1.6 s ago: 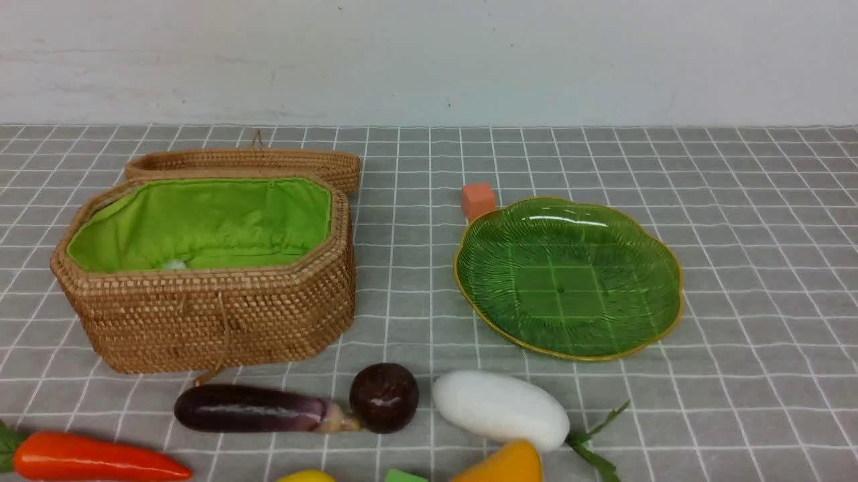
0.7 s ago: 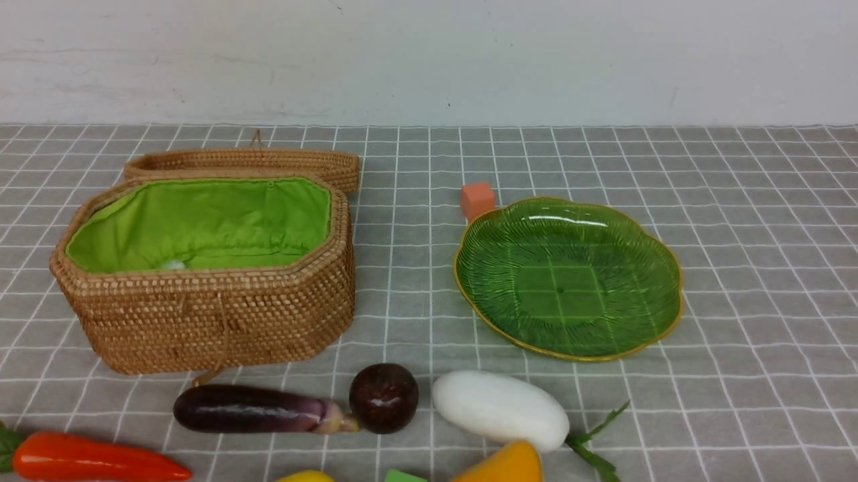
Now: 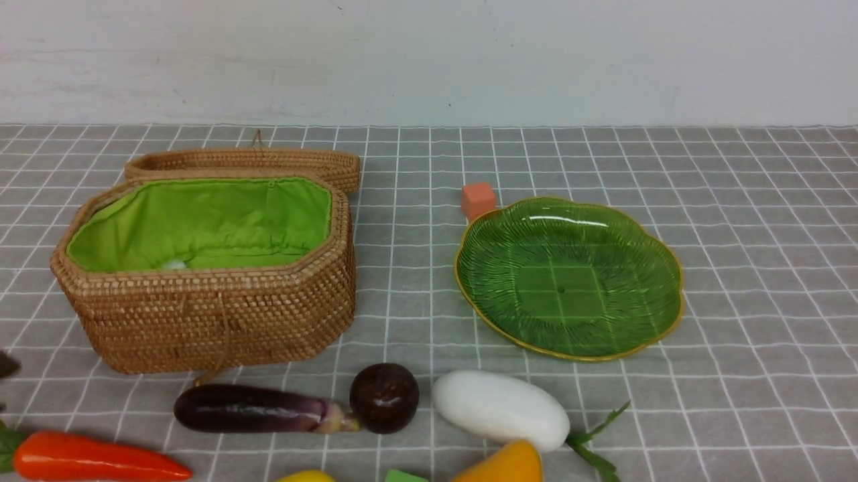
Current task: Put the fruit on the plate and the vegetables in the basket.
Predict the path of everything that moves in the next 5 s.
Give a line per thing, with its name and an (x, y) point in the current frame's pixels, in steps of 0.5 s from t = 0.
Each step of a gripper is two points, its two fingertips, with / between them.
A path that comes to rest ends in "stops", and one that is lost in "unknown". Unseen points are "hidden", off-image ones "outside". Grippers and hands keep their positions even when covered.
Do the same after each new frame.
orange carrot: (88, 457) (88, 457) (88, 457) (56, 374) (122, 269) (191, 260) (204, 276) (204, 276) hidden hidden hidden
purple eggplant: (260, 410) (260, 410) (260, 410) (260, 410) (260, 410) (260, 410) (260, 410) (258, 412) (249, 364) (236, 286) (231, 269)
robot's left gripper: outside outside/(63, 432) outside/(134, 432) (39, 460)/(67, 428) (134, 191)/(148, 158) (145, 202)/(204, 156) (131, 437)/(189, 377) (220, 450)/(253, 392) (221, 434)/(246, 391) (160, 231)/(180, 177) (144, 221)/(161, 165)

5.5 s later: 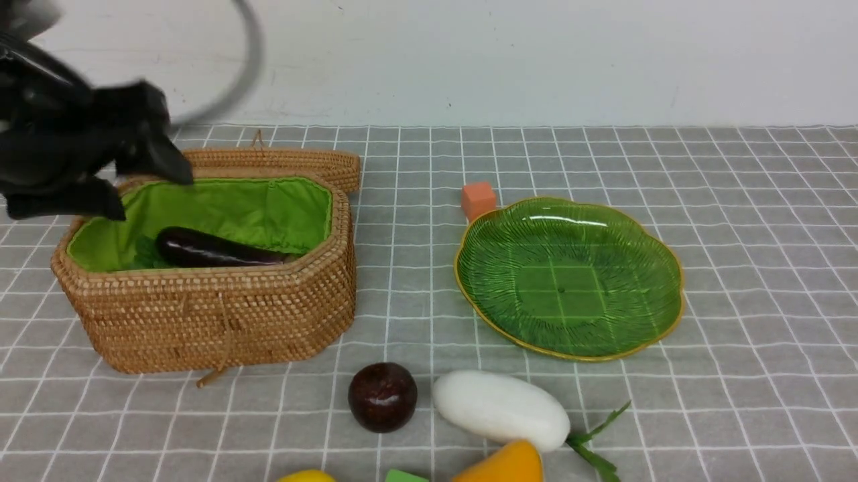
yellow lemon: (307, 481) (307, 481) hidden (302, 442) (463, 228) (526, 259) (565, 267) (554, 268) stops
robot's left gripper: (125, 203)/(190, 180) (214, 441)/outside (267, 471)/outside (269, 465)/outside (460, 183)/(515, 219) (523, 271)/(573, 296) (520, 242)/(579, 272) (316, 191)/(324, 195) outside outside outside

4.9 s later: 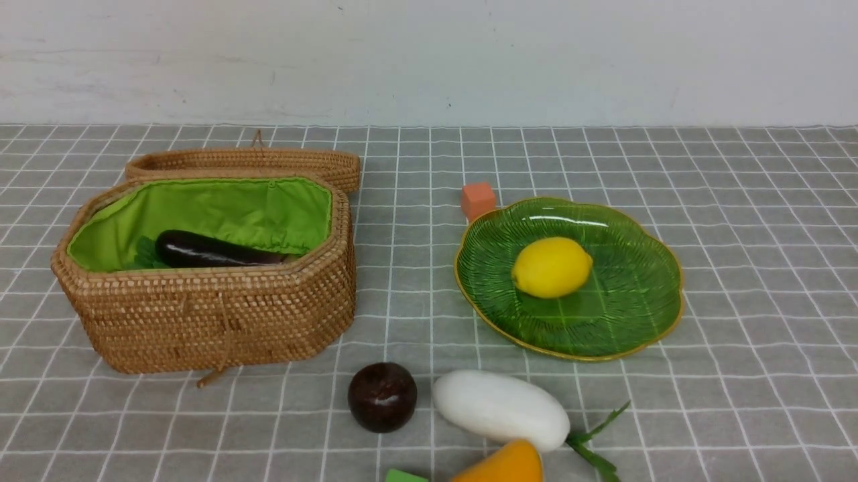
orange mango: (499, 475) (499, 475) (499, 475) (499, 475) (499, 475) (499, 475) (499, 475) (499, 475) (499, 475) hidden (536, 352)
robot's right gripper: outside outside outside outside outside outside outside (742, 403)/(773, 395) outside/(532, 417) outside outside/(499, 430)

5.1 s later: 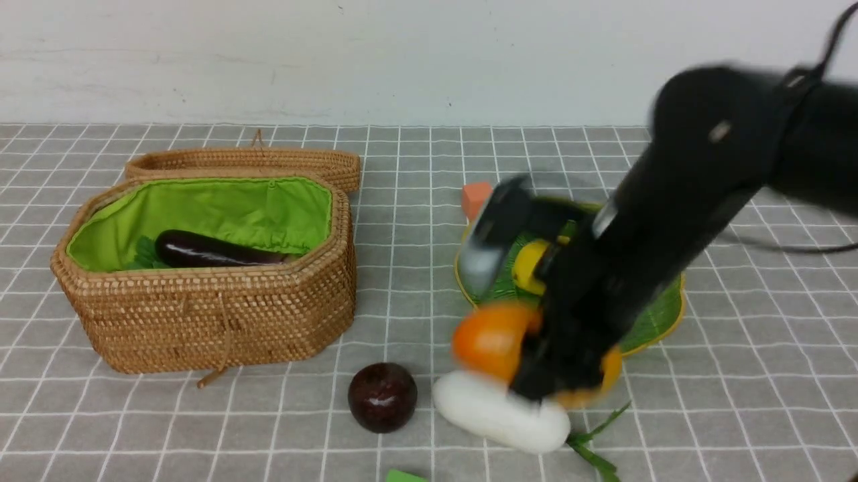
orange mango: (536, 352) (635, 245) (619, 264) (627, 273) stops
white radish: (503, 410) (503, 410) (503, 410) (503, 410) (499, 410) (307, 118) (201, 142) (219, 236) stops
dark round plum: (383, 398) (383, 398) (383, 398) (383, 398) (383, 398) (383, 398) (383, 398) (383, 398) (383, 398) (439, 329) (494, 260)
robot's right gripper: (517, 396)/(534, 341) (600, 260)/(647, 252) (596, 264)/(651, 256) (487, 429)/(500, 368) (485, 443)/(495, 390) (282, 139)/(316, 98) (188, 170)/(226, 130) (180, 196)/(216, 142) (356, 357)/(393, 308) (358, 424)/(389, 382) (402, 347)/(428, 309)

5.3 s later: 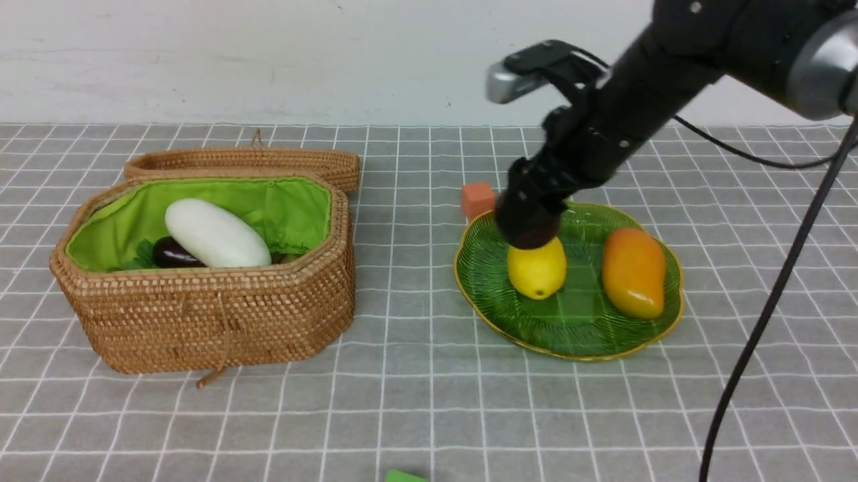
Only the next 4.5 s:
dark round plum: (527, 218) (595, 300) (568, 306) stops
robot's right gripper: (500, 228)/(534, 203) (550, 277)/(596, 254) (604, 260)/(621, 255) (704, 403)/(705, 403) (783, 345)/(784, 345) outside outside stops

